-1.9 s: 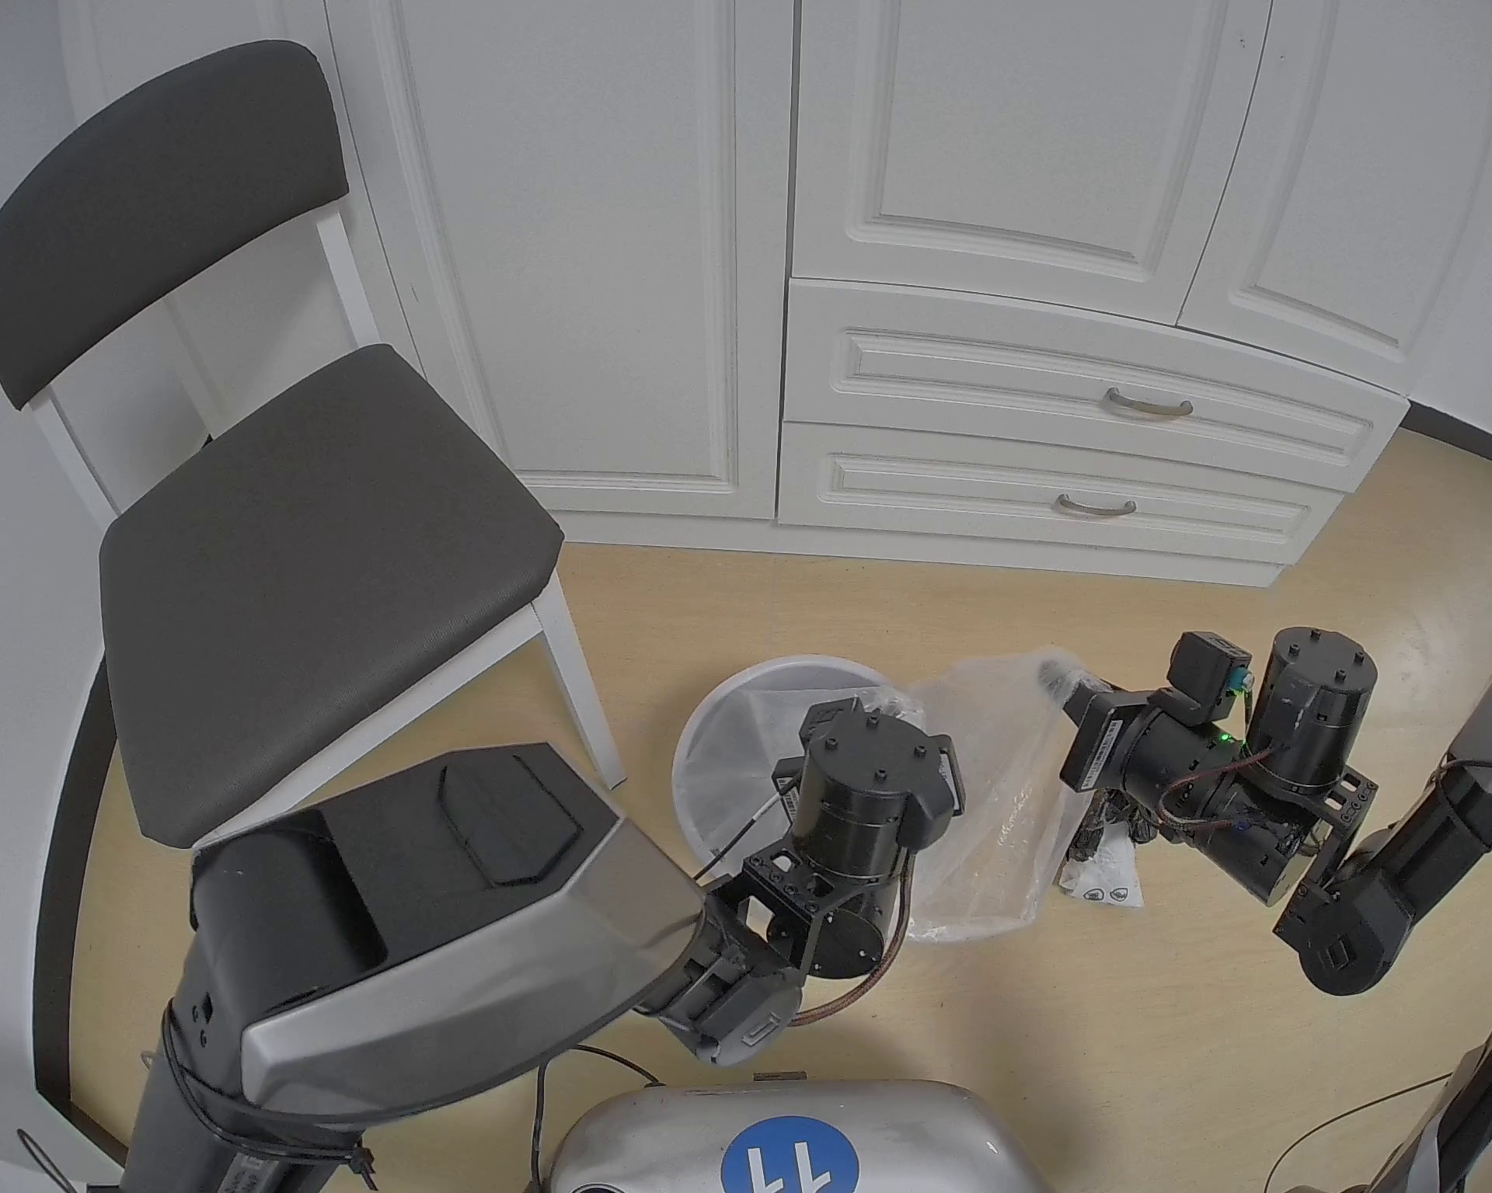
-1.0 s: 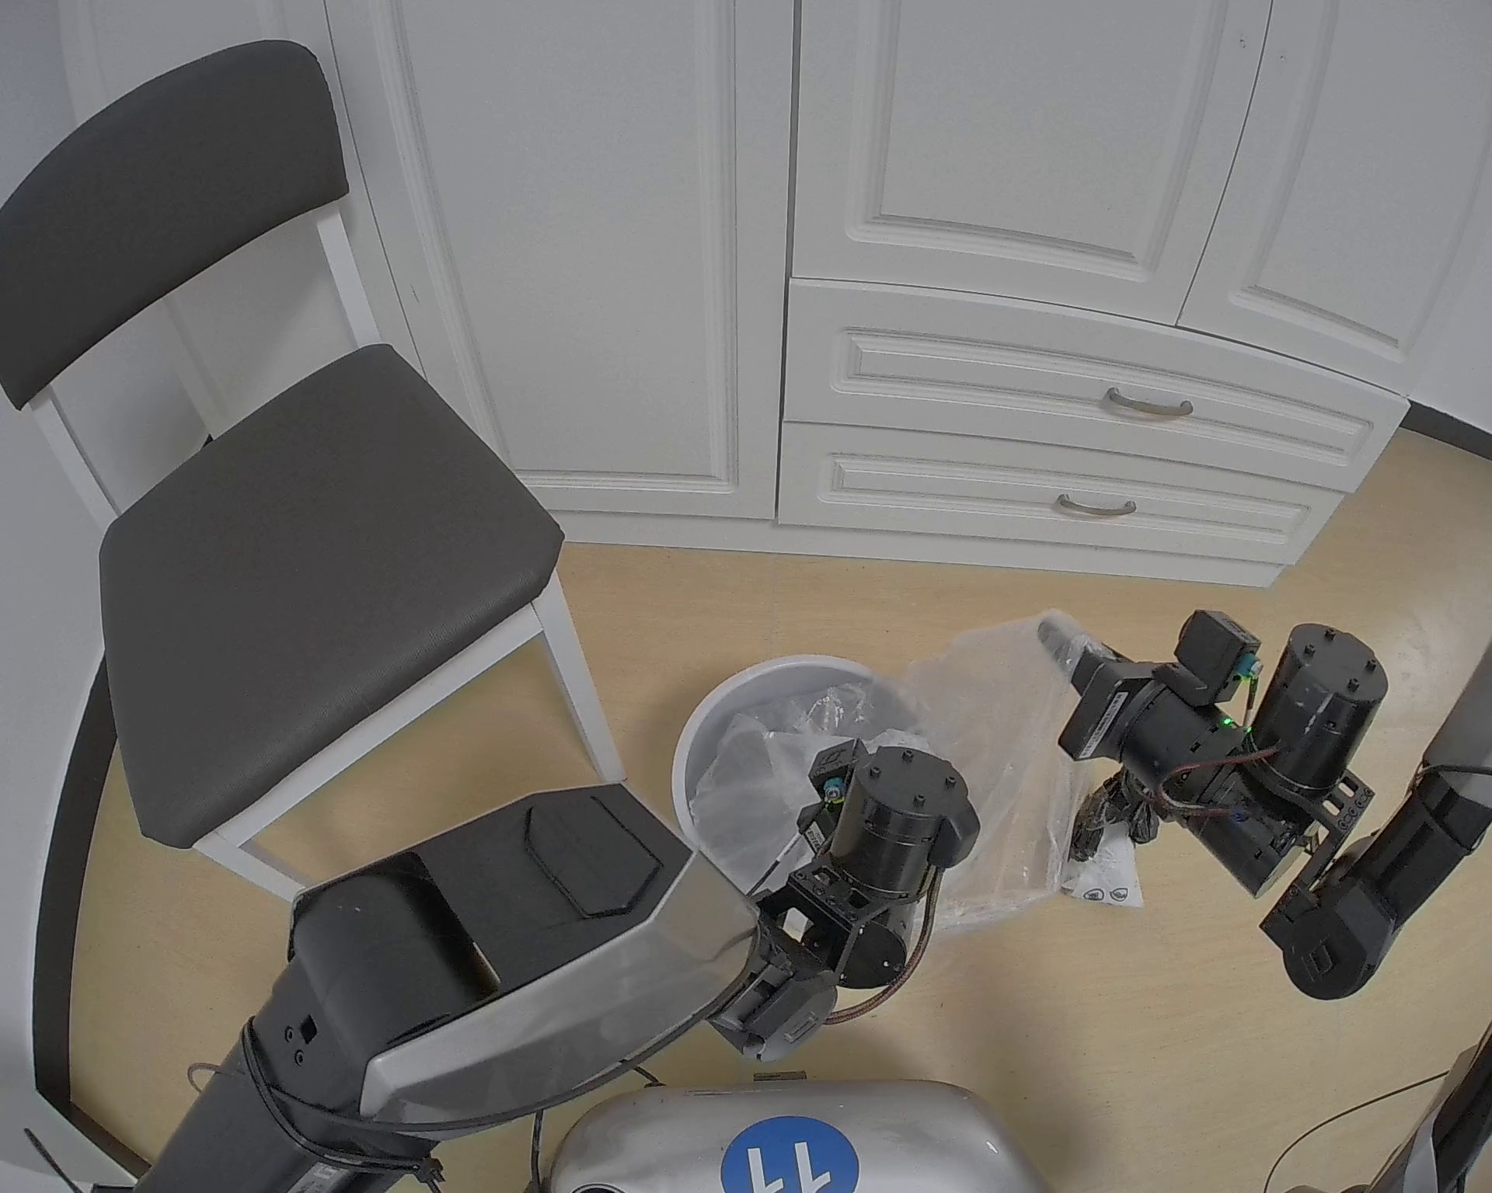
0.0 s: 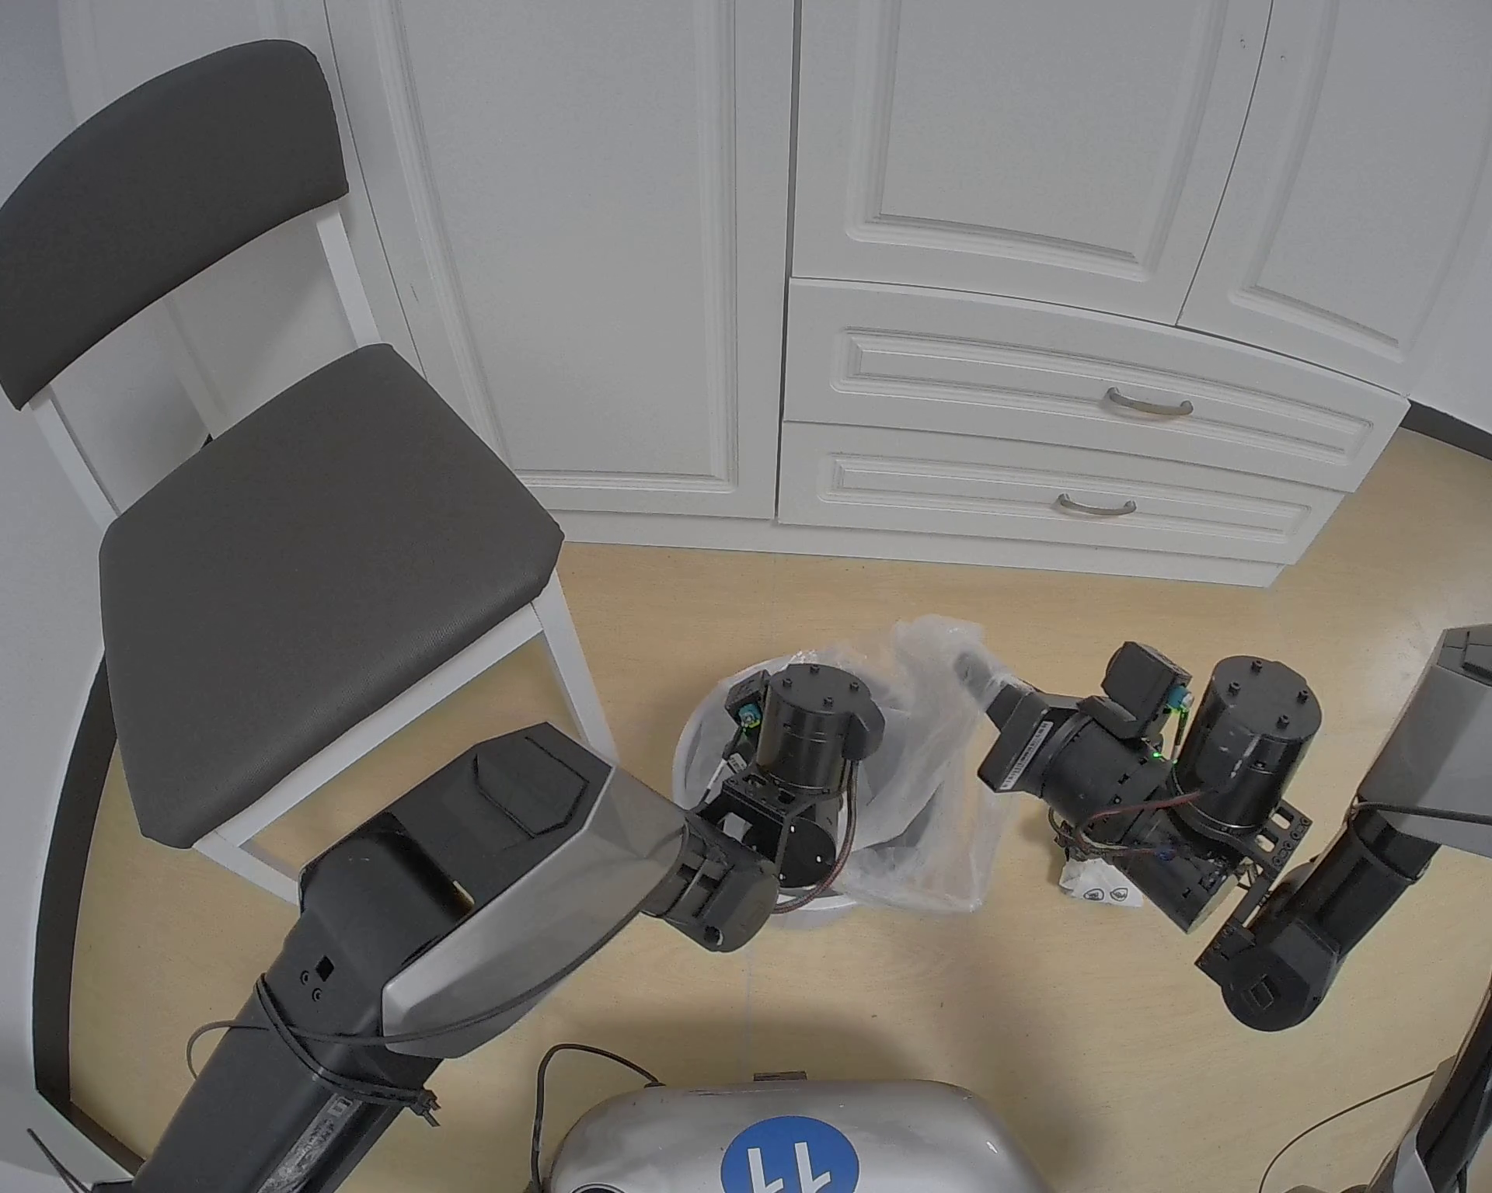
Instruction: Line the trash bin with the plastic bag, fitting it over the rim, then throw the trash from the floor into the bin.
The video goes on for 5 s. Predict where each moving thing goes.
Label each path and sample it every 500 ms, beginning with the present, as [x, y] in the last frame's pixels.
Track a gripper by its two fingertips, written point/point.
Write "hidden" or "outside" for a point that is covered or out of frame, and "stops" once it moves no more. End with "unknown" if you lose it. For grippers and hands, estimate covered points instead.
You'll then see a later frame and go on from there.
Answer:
clear plastic bag: [867, 776] [860, 776] [859, 772] [888, 753] [873, 755] [794, 783] [796, 818] [806, 829] [815, 821] [825, 811] [835, 801]
robot's left gripper: [803, 692]/[809, 689] [809, 686]/[814, 683] [803, 683]/[808, 680] [831, 747]/[836, 744] [778, 747]/[784, 745] [660, 727]/[667, 725] [675, 729]/[681, 728] [691, 743]/[697, 742] [702, 742]/[708, 740] [710, 738]/[716, 736] [710, 725]/[716, 723]
robot's right gripper: [963, 662]/[967, 663] [934, 680]/[938, 681] [930, 675]/[935, 677] [1028, 586]/[1032, 588] [973, 610]/[978, 612] [809, 623]/[813, 625] [815, 708]/[819, 709] [829, 733]/[833, 734] [825, 789]/[829, 791] [813, 753]/[817, 755] [909, 658]/[913, 660]

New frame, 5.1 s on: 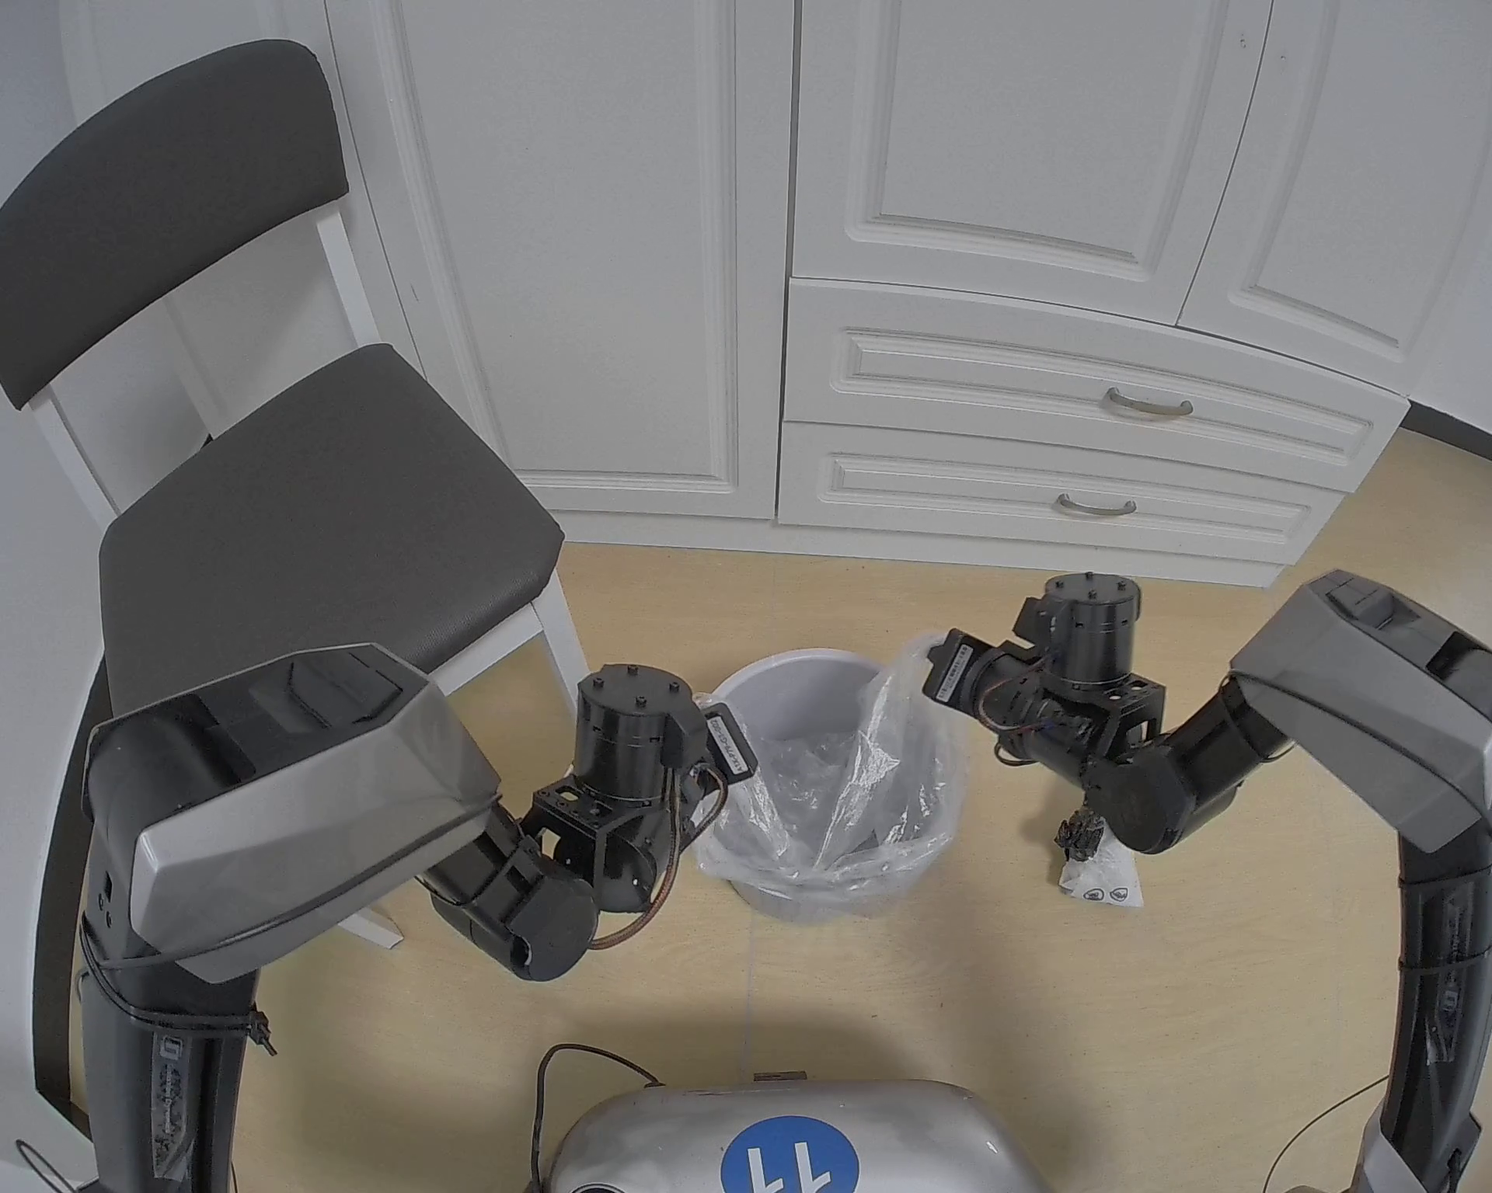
clear plastic bag: [837, 799] [841, 798] [846, 802] [850, 816] [854, 829] [855, 838] [854, 843] stops
robot's left gripper: [698, 715]/[704, 713] [626, 687]/[632, 684] [655, 721]/[661, 718] [637, 745]/[643, 743] [602, 773]/[608, 773] [640, 835]/[646, 834] [655, 807]/[662, 806] [631, 809]/[637, 808] [607, 845]/[613, 846] [624, 859]/[630, 860] [632, 811]/[638, 810]
robot's right gripper: [933, 649]/[937, 650] [1005, 676]/[1010, 676] [1030, 748]/[1035, 748] [1059, 775]/[1063, 774] [1086, 814]/[1091, 812] [1068, 858]/[1073, 856] [1052, 853]/[1057, 851] [1049, 855]/[1054, 853] [1072, 875]/[1077, 873] [1061, 898]/[1065, 895] [1054, 874]/[1059, 872]

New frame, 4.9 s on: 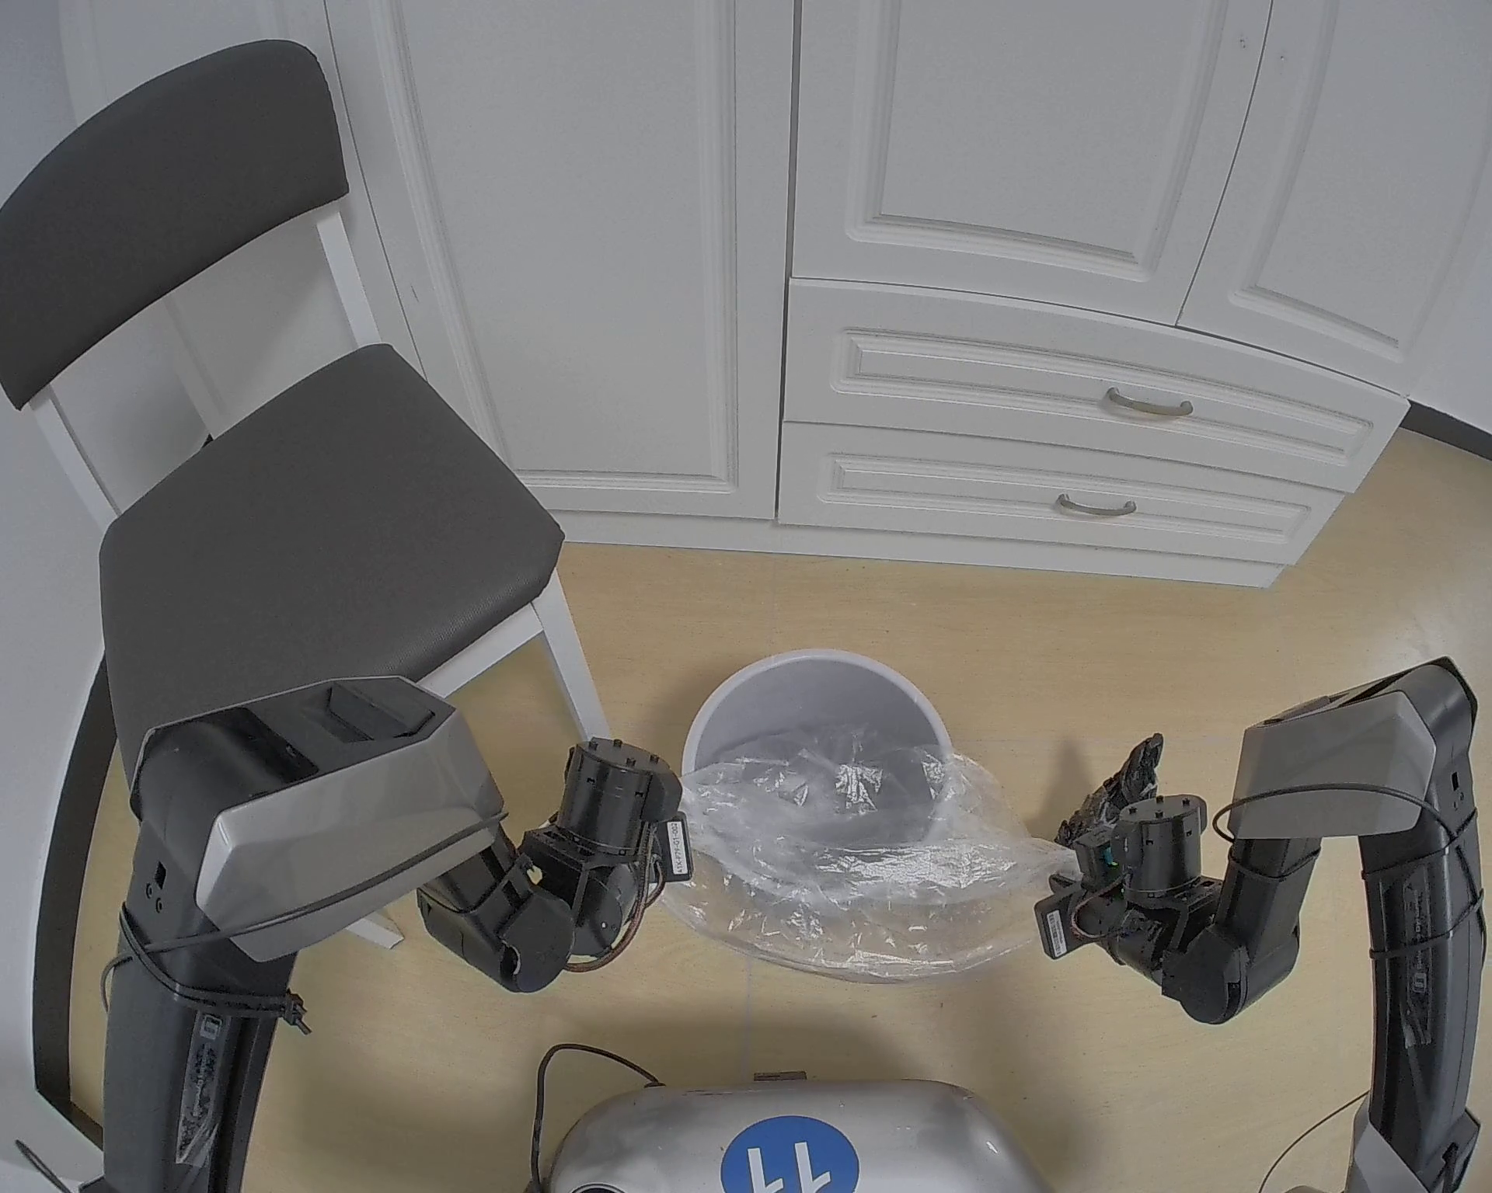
clear plastic bag: [858, 858] [853, 850] [851, 848] [860, 852] [879, 842] [896, 822] [891, 812] [891, 818] [871, 833] [860, 833] [844, 829]
robot's left gripper: [634, 820]/[641, 819] [621, 807]/[627, 806] [632, 807]/[639, 806] [633, 810]/[639, 810] [626, 805]/[632, 805] [612, 806]/[618, 805] [604, 806]/[609, 805] [635, 814]/[642, 815] [648, 864]/[655, 865] [644, 863]/[650, 863] [630, 841]/[636, 841]
robot's right gripper: [1056, 881]/[1061, 879] [1056, 866]/[1060, 864] [1059, 855]/[1064, 852] [1017, 887]/[1095, 838] [1086, 869]/[1138, 816] [1124, 869]/[1164, 822] [1159, 848]/[1188, 808] [1112, 803]/[1166, 768] [1017, 798]/[1101, 753] [976, 828]/[1068, 777] [895, 827]/[996, 755]

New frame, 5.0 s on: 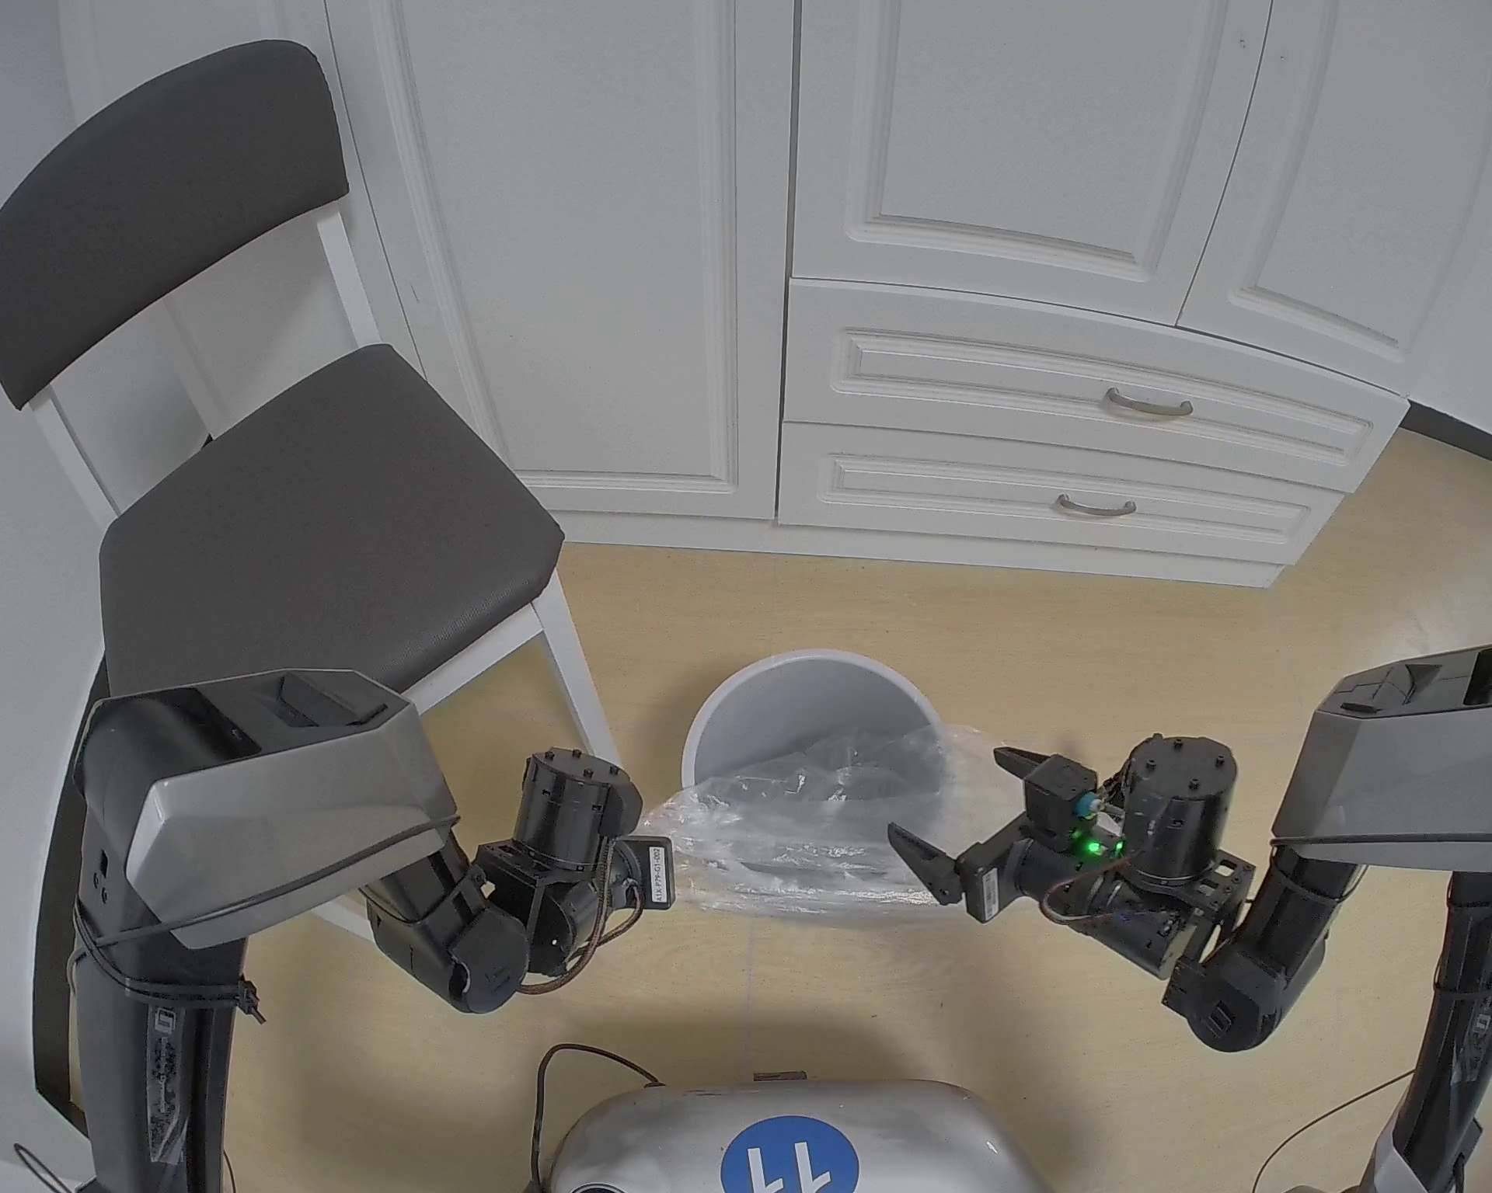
clear plastic bag: [844, 829] [835, 827] [835, 832] [836, 829] [839, 822] [841, 784] [850, 754] [849, 750] [843, 744] [832, 736] [840, 762]
robot's left gripper: [630, 841]/[636, 841] [615, 818]/[621, 818] [552, 814]/[662, 816] [552, 816]/[662, 818] [552, 816]/[662, 819] [549, 811]/[659, 813] [563, 787]/[678, 792] [562, 777]/[680, 784] stops
robot's right gripper: [895, 827]/[996, 755] [787, 873]/[876, 777] [778, 850]/[867, 757] [823, 850]/[908, 761] [867, 818]/[931, 757] [862, 633]/[867, 631] [836, 591]/[842, 590] [821, 593]/[827, 593] [815, 589]/[821, 589] [741, 570]/[854, 562] [792, 691]/[904, 656]

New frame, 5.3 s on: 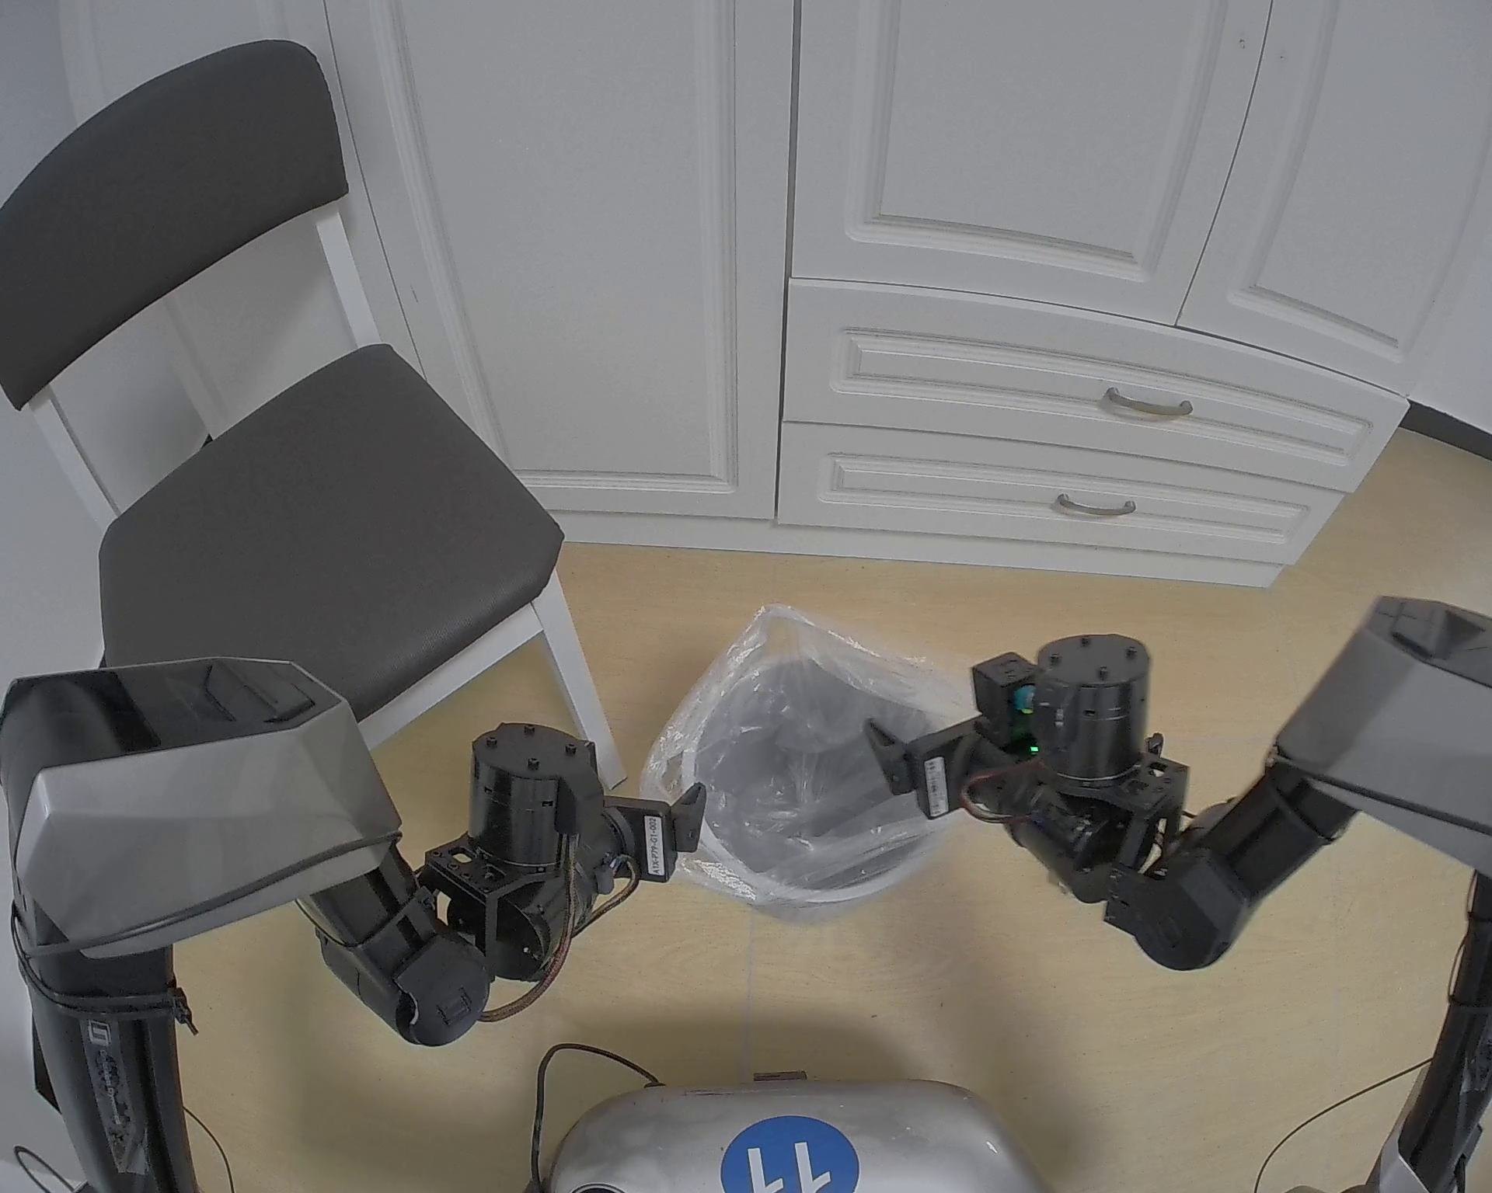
robot's left gripper: [576, 777]/[697, 789] [583, 758]/[710, 771] [572, 728]/[704, 747] [571, 735]/[702, 757] [570, 736]/[702, 757] [571, 736]/[702, 758] [571, 732]/[703, 753] [573, 715]/[710, 739] [582, 721]/[721, 748] [599, 746]/[730, 772] [573, 728]/[689, 730]
robot's right gripper: [875, 723]/[993, 678] [876, 799]/[995, 742] [862, 838]/[975, 777] [933, 886]/[1037, 796] [880, 815]/[991, 756] [952, 890]/[1048, 807] [984, 893]/[1080, 797] [959, 786]/[1068, 726] [986, 883]/[1078, 804] [968, 800]/[1076, 731] [956, 723]/[1064, 680]

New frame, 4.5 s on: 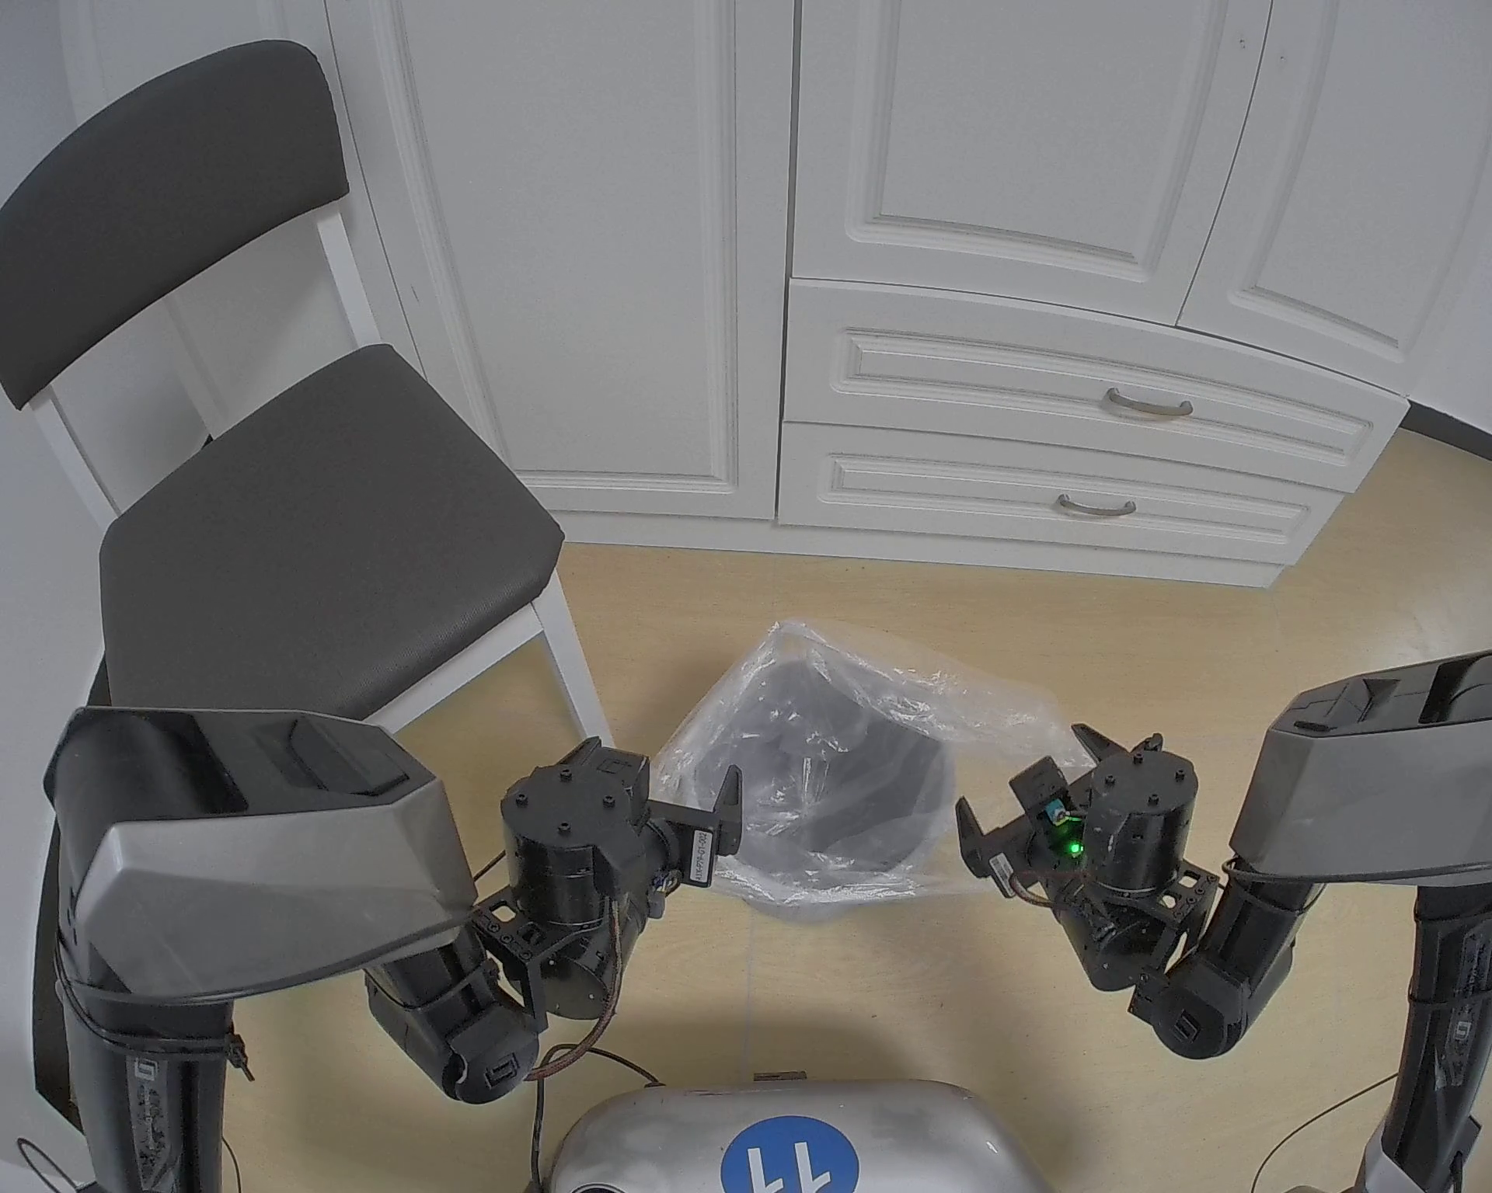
clear plastic bag: [853, 771] [843, 760] [833, 748] [824, 737] [821, 740] [823, 750] [827, 754] stops
robot's left gripper: [599, 746]/[730, 772] [573, 728]/[689, 730] [557, 721]/[667, 714] [553, 697]/[662, 681] [548, 698]/[655, 680] [546, 697]/[653, 679] [544, 682]/[657, 663] [568, 691]/[688, 679] [586, 711]/[703, 699] [614, 712]/[730, 713] [632, 715]/[740, 718]
robot's right gripper: [968, 800]/[1076, 731] [956, 723]/[1064, 680] [939, 665]/[1048, 644] [906, 626]/[1012, 623] [893, 635]/[995, 638] [898, 680]/[1000, 680] [903, 702]/[1008, 696] [927, 653]/[1033, 654] [916, 673]/[1019, 676] [926, 699]/[1026, 691] [917, 701]/[1014, 690]

